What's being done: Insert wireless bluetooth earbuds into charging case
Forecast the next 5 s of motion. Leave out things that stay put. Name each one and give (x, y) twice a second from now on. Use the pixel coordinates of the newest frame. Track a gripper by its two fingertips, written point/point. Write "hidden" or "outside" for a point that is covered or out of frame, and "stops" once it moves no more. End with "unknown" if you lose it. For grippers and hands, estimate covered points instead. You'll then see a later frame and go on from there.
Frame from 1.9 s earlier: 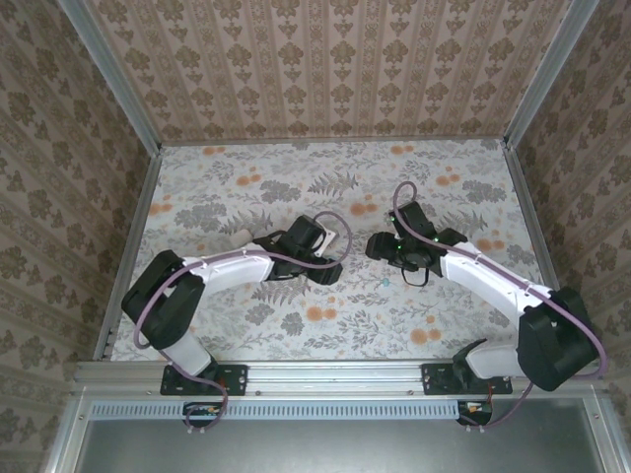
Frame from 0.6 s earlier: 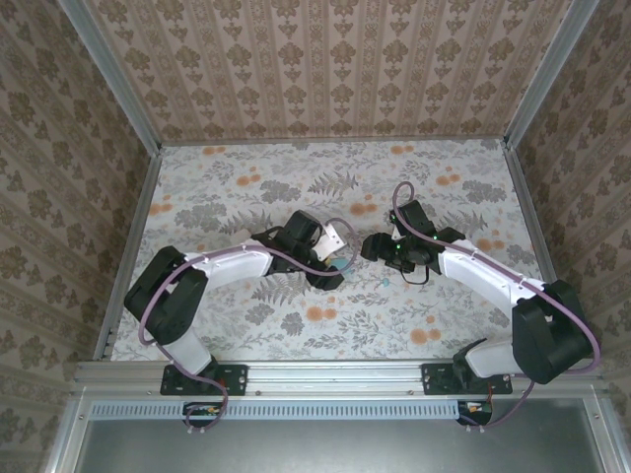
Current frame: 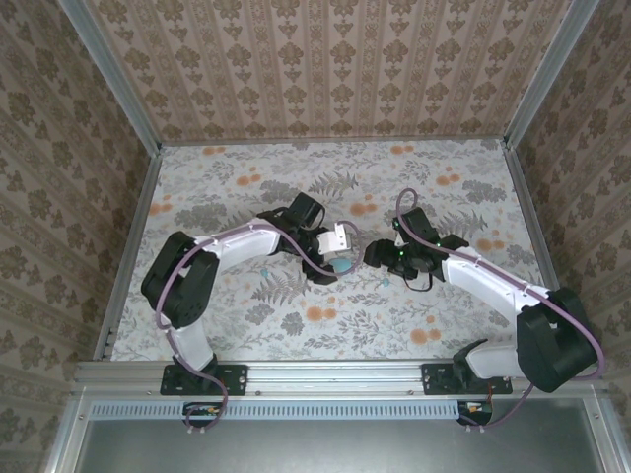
light blue earbud charging case: (340, 265) (352, 272) (352, 273) (347, 280) (346, 282) (341, 266) (335, 245) (329, 225) (327, 223) (326, 226) hidden
robot's left gripper: (335, 251)/(339, 276) (342, 264)/(344, 288) (338, 261)/(341, 285) (307, 261)/(319, 285) (305, 256)/(318, 281) (306, 255)/(318, 280) (295, 240)/(314, 257) (317, 229)/(334, 253) (324, 216)/(341, 235) (331, 219)/(341, 229) (334, 220)/(339, 225)
robot's right gripper: (367, 257)/(387, 264) (368, 257)/(388, 265) (364, 261)/(384, 266) (333, 272)/(358, 267) (338, 282)/(362, 274) (337, 277)/(352, 272) (328, 253)/(344, 253) (322, 220)/(335, 226) stops

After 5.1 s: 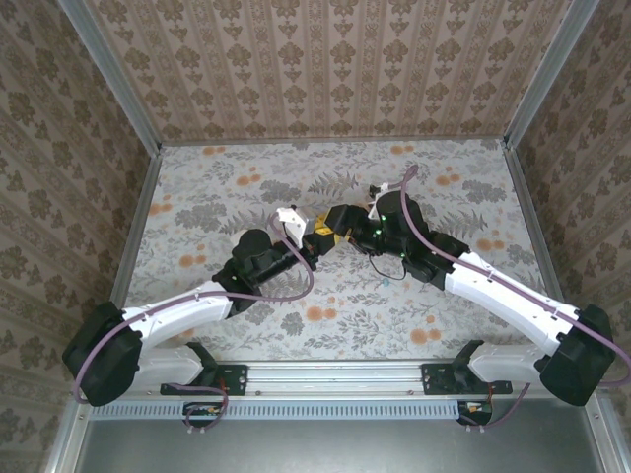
light blue earbud charging case: hidden (331, 236) (329, 247) hidden hidden hidden hidden (328, 220) (328, 216) (327, 212) (327, 210)
robot's left gripper: (335, 221)/(339, 224) (330, 235)/(333, 242) (331, 245)/(333, 252) (330, 246)/(332, 253) (327, 246)/(329, 253) (324, 238)/(328, 254) (315, 225)/(326, 255) (313, 225)/(332, 250) (316, 206)/(340, 228) (320, 200)/(343, 217) (333, 200)/(349, 212)
robot's right gripper: (324, 217)/(336, 227) (339, 210)/(355, 218) (329, 242)/(347, 241) (319, 252)/(337, 251) (319, 252)/(332, 252) (315, 249)/(326, 249) (319, 238)/(330, 237) (325, 223)/(335, 224) (325, 215)/(334, 218) stops

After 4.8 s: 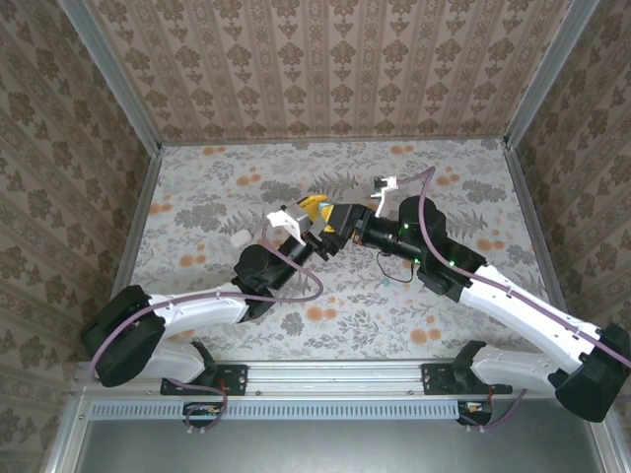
light blue earbud charging case: (326, 210) (327, 211) (318, 209) (321, 219) (329, 228) (335, 238) (334, 243) (332, 243) hidden hidden hidden
robot's left gripper: (327, 197)/(348, 212) (337, 203)/(348, 212) (323, 204)/(332, 213) (333, 219)/(338, 230) (341, 224)/(345, 237) (342, 235)/(344, 249) (340, 241)/(343, 255) (335, 236)/(339, 250) (323, 224)/(333, 249) (329, 231)/(336, 255) (336, 233)/(342, 254)
robot's right gripper: (323, 211)/(332, 215) (326, 212)/(335, 215) (341, 209)/(360, 214) (323, 228)/(341, 233) (320, 228)/(339, 234) (321, 229)/(340, 235) (317, 234)/(333, 241) (318, 236)/(330, 242) (318, 235)/(332, 236) (323, 240)/(339, 236) (322, 241)/(339, 235)

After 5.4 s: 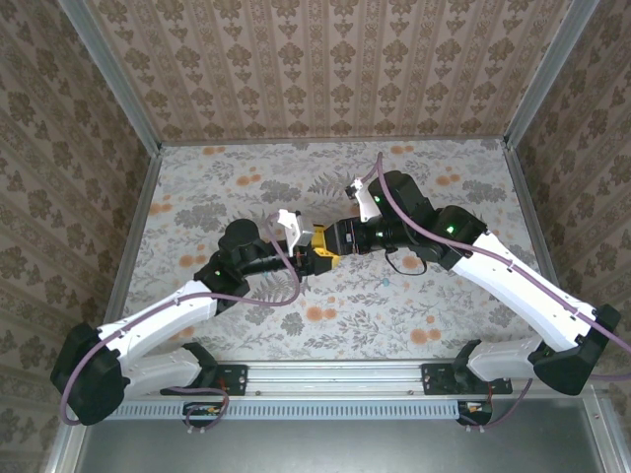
robot's left gripper: (339, 237)/(343, 249) (338, 232)/(343, 246) (335, 231)/(341, 248) (334, 231)/(341, 250) (334, 232)/(341, 250) (335, 235)/(339, 247) (327, 232)/(331, 243) (310, 235)/(314, 245) stops

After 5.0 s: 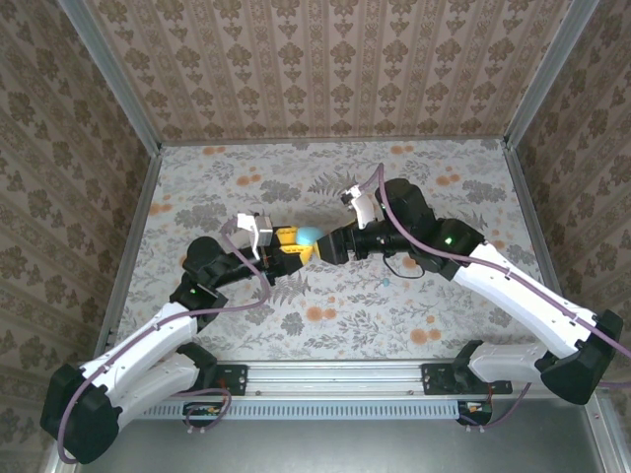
robot's right gripper: (314, 244)/(332, 233) (318, 230)/(338, 222) (312, 233)/(331, 233) (303, 227)/(314, 235) (305, 228)/(310, 232) (309, 229)/(312, 232) (309, 233)/(311, 235) (309, 231)/(310, 234) (308, 230)/(310, 233) (309, 229)/(314, 238) (310, 230)/(315, 238)

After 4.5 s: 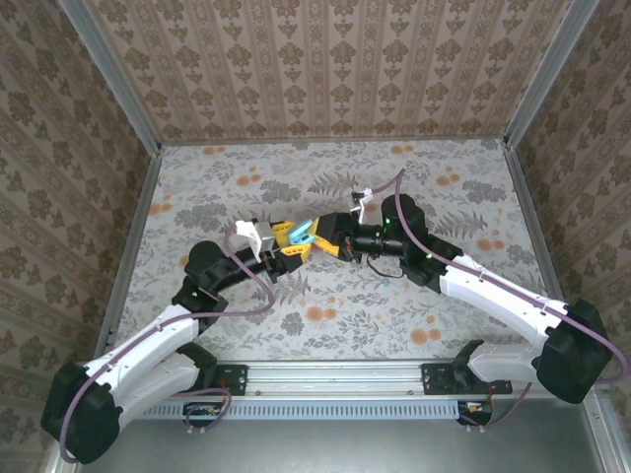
light blue earbud charging case: (303, 234) (304, 233) (306, 233) (307, 234) (309, 233) (311, 230) (314, 227) (314, 226) (315, 225) (316, 232) (315, 241)
robot's left gripper: (301, 228)/(309, 242) (304, 231)/(310, 243) (306, 230)/(313, 243) (306, 228)/(315, 246) (300, 228)/(312, 254) (305, 221)/(317, 243) (310, 222)/(319, 240) (312, 223)/(318, 235) (314, 224)/(319, 234) (313, 235)/(317, 245) (309, 242)/(313, 252)
robot's right gripper: (309, 229)/(314, 238) (310, 230)/(314, 237) (309, 229)/(314, 236) (310, 230)/(312, 232) (321, 226)/(322, 229) (322, 224)/(322, 227) (322, 223)/(322, 226) (322, 223)/(322, 226) (323, 218)/(327, 231) (323, 223)/(329, 237) (329, 222)/(339, 234)

